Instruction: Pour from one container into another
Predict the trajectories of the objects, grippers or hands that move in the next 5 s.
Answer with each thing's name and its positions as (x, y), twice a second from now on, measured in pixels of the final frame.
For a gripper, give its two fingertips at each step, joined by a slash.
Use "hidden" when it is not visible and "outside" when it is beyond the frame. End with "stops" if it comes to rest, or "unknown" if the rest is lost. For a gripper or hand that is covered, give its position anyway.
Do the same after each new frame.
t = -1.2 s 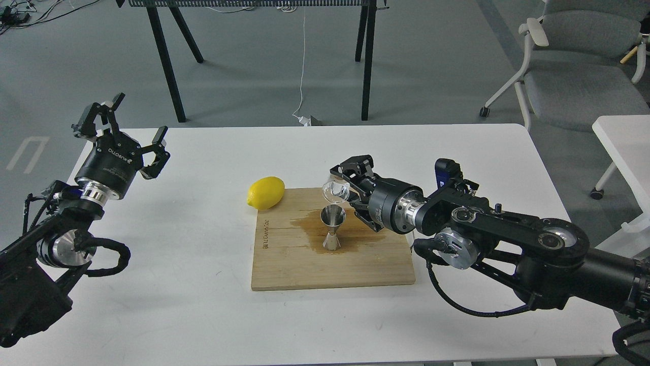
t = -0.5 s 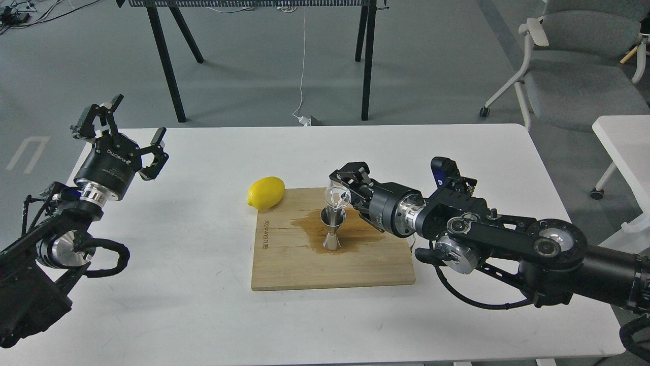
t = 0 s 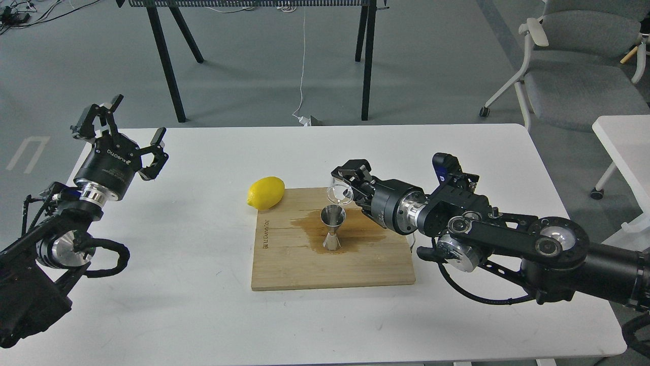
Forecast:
small clear glass cup: (340, 192) (338, 196) (337, 196) (334, 197) (331, 197) (330, 195) (330, 194) (331, 194) (334, 190) (349, 179) (404, 153)
robot's right gripper: (335, 171)/(344, 188) (332, 175)/(341, 191) (331, 176)/(340, 192) (326, 178)/(336, 193) (323, 179)/(335, 193) (322, 184)/(335, 195) (321, 185)/(335, 195) (320, 186)/(334, 195) (320, 185)/(334, 192) (335, 165)/(343, 181) (416, 128)/(406, 148)

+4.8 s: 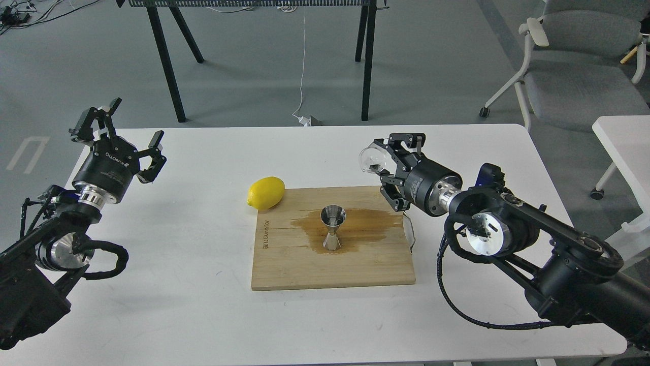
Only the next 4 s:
small clear glass cup: (375, 160) (466, 141) (500, 157) (525, 203) (521, 217) (502, 224) (494, 226) stops
robot's right gripper: (381, 139)/(376, 159) (479, 129)/(461, 143) (506, 149)/(484, 156) (530, 201)/(510, 201) (525, 213)/(506, 213) (510, 222)/(486, 222) (512, 225)/(476, 227) (538, 241)/(497, 246) (567, 113)/(515, 138)

